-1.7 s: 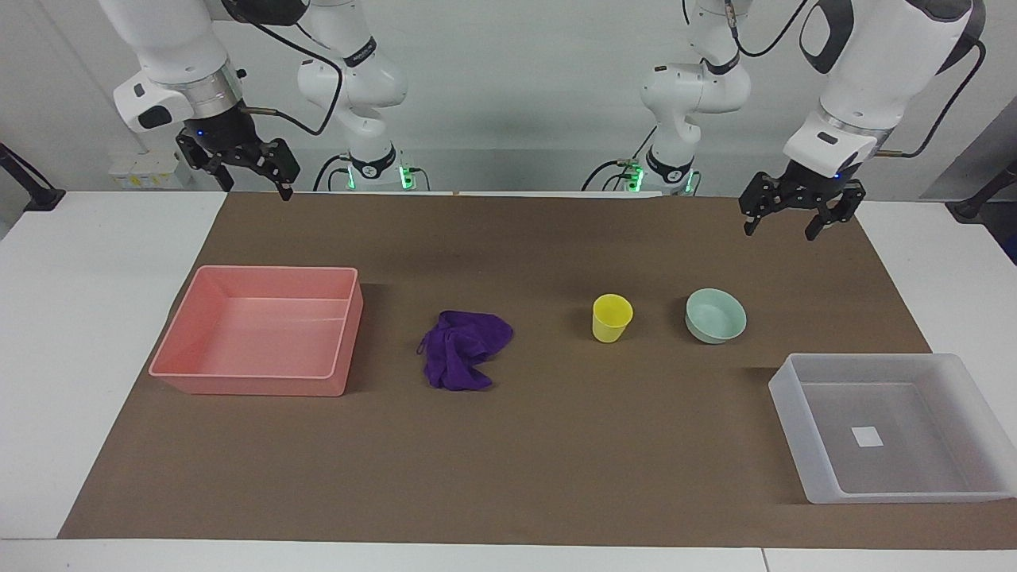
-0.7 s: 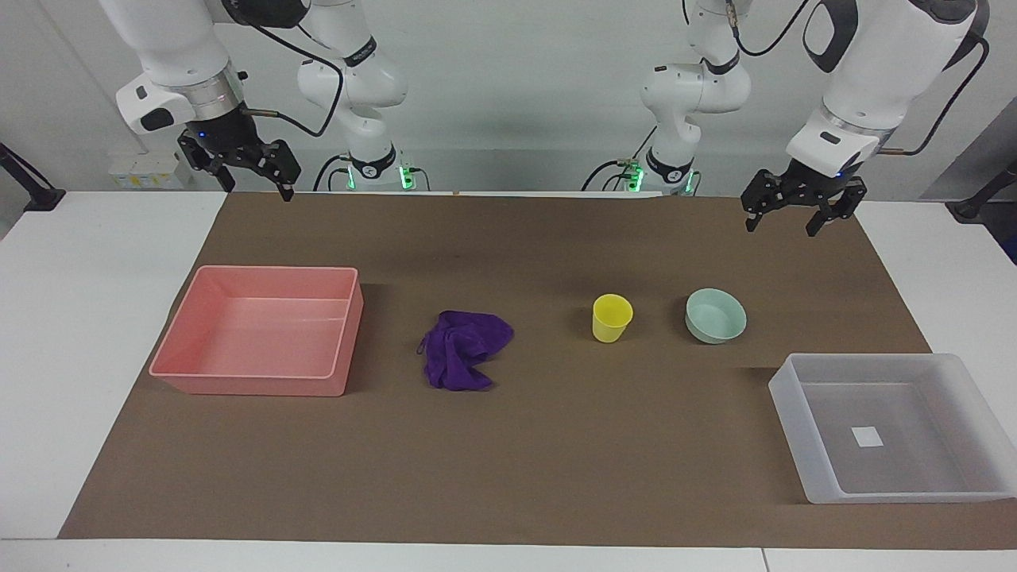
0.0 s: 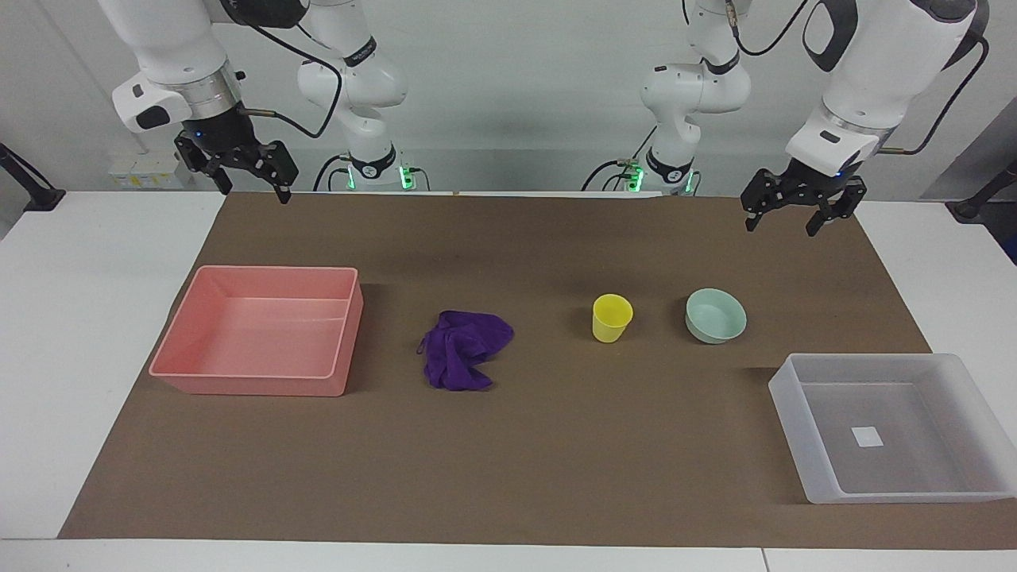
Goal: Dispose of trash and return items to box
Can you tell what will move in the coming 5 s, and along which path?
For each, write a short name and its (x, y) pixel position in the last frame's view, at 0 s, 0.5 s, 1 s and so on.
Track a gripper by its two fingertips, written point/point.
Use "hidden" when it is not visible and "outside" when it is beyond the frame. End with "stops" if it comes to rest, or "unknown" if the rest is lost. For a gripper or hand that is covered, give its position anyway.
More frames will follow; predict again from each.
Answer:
mint green bowl: (715, 316) (715, 316) (715, 316) (715, 316) (715, 316) (715, 316) (714, 316) (733, 315) (772, 316) (836, 339) (897, 374)
robot's left gripper: (753, 227)/(809, 231) (757, 230)/(813, 234) (757, 235)/(813, 239) (757, 266)/(808, 269) (741, 301)/(785, 302) (728, 317)/(768, 318) (722, 316)/(745, 317) (742, 319)/(743, 319) (800, 317)/(802, 317) (861, 339)/(863, 339) (930, 369)/(931, 369)
robot's right gripper: (230, 190)/(284, 198) (229, 191)/(285, 198) (230, 192)/(286, 199) (234, 194)/(289, 201) (240, 202)/(294, 209) (299, 251)/(351, 254) (384, 319)/(433, 318) (430, 341)/(476, 337) (433, 354)/(478, 348) (436, 358)/(476, 352) (452, 358)/(458, 357)

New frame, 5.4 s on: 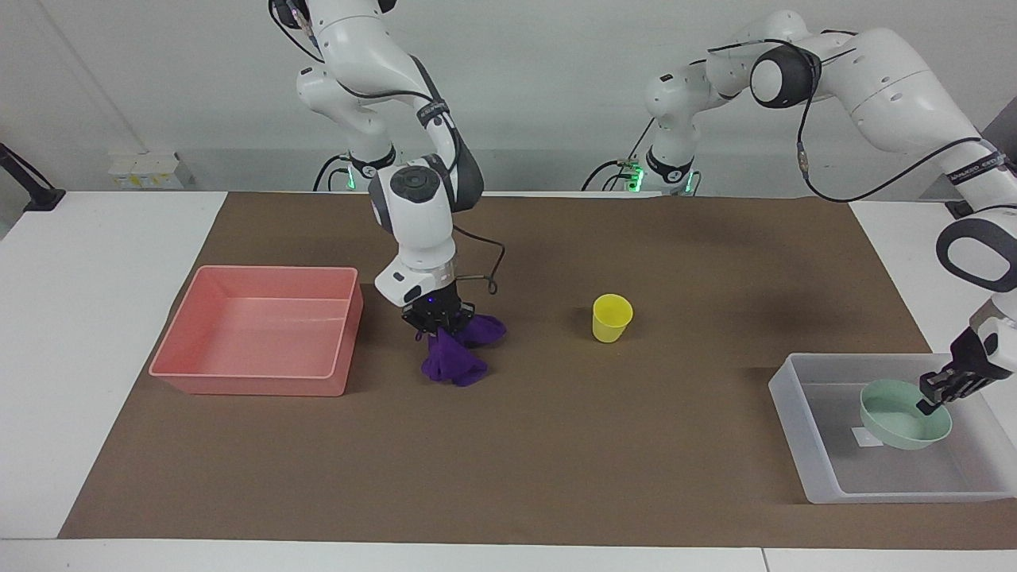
purple cloth: (459, 348) (435, 305) (406, 270) (351, 256) (291, 246) (247, 258) (253, 291) (269, 315) (279, 325) stops
mint green bowl: (904, 415) (881, 416) (871, 421) stops
robot's left gripper: (926, 410)/(927, 410) (903, 414)/(904, 414) (891, 413)/(893, 413) (889, 411)/(927, 407) (849, 365)/(906, 368) (732, 309)/(786, 315) (645, 295)/(694, 302) (620, 306)/(665, 313) (612, 315)/(656, 322) (612, 322)/(633, 325) (625, 326)/(626, 326)
robot's right gripper: (441, 342)/(445, 342) (419, 281)/(423, 282) (393, 240)/(398, 240) (333, 222)/(337, 222) (268, 220)/(272, 221) (211, 234)/(215, 234) (232, 268)/(235, 268) (252, 306)/(256, 306) (265, 312)/(269, 313) (251, 313)/(284, 314) (260, 296)/(307, 301)

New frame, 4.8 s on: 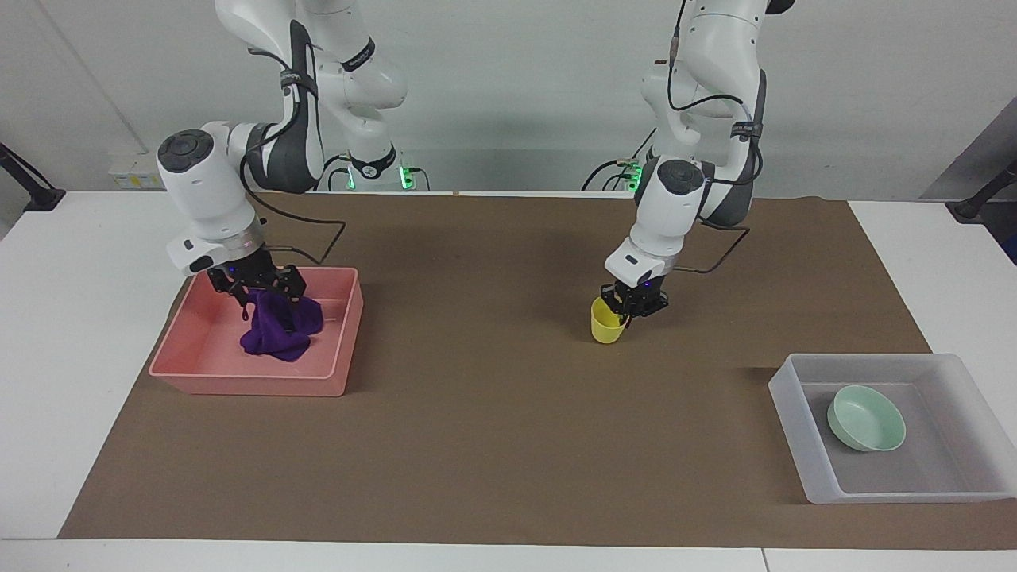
yellow cup: (610, 319) (654, 316) (709, 319) (780, 330) (861, 350) (897, 374) (886, 399) (888, 407) (881, 411) stops
robot's left gripper: (621, 327)/(623, 327) (649, 323)/(651, 323) (729, 317)/(731, 316) (794, 329)/(796, 329) (898, 356)/(900, 355) (908, 376)/(910, 376) (900, 399)/(902, 399) (901, 408)/(902, 407) (892, 407)/(893, 407) (887, 409)/(907, 401) (890, 383)/(939, 378)
robot's right gripper: (247, 303)/(294, 307) (279, 283)/(327, 290) (250, 227)/(303, 236) (234, 191)/(288, 200) (239, 190)/(294, 196) (236, 197)/(290, 203) stops

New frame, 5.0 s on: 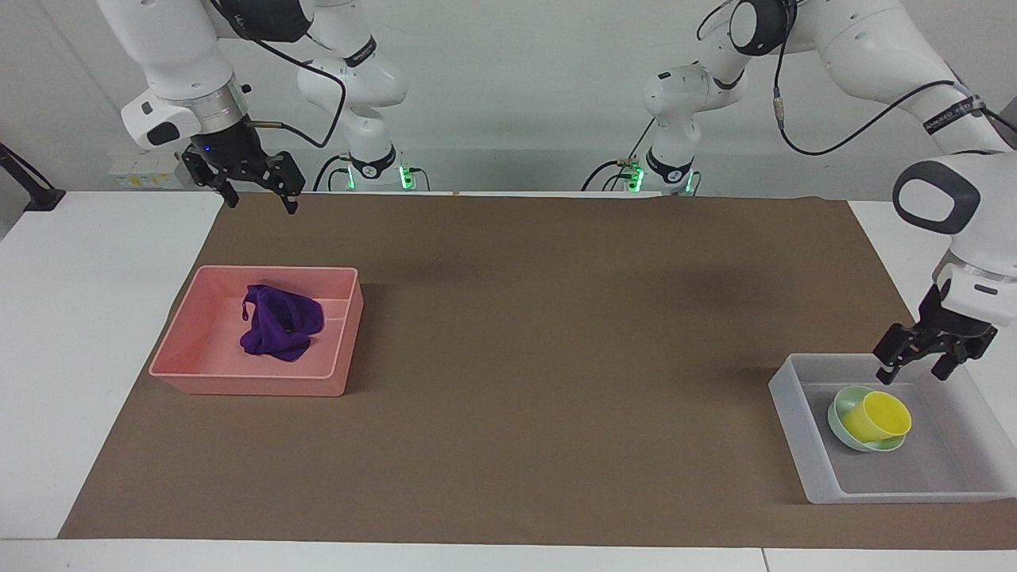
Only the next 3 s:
robot's left gripper: (885, 378)/(937, 374) (787, 316)/(846, 323) (745, 256)/(805, 266) (751, 228)/(810, 239) (750, 223)/(808, 234) (759, 225)/(819, 233) (766, 227)/(826, 235)

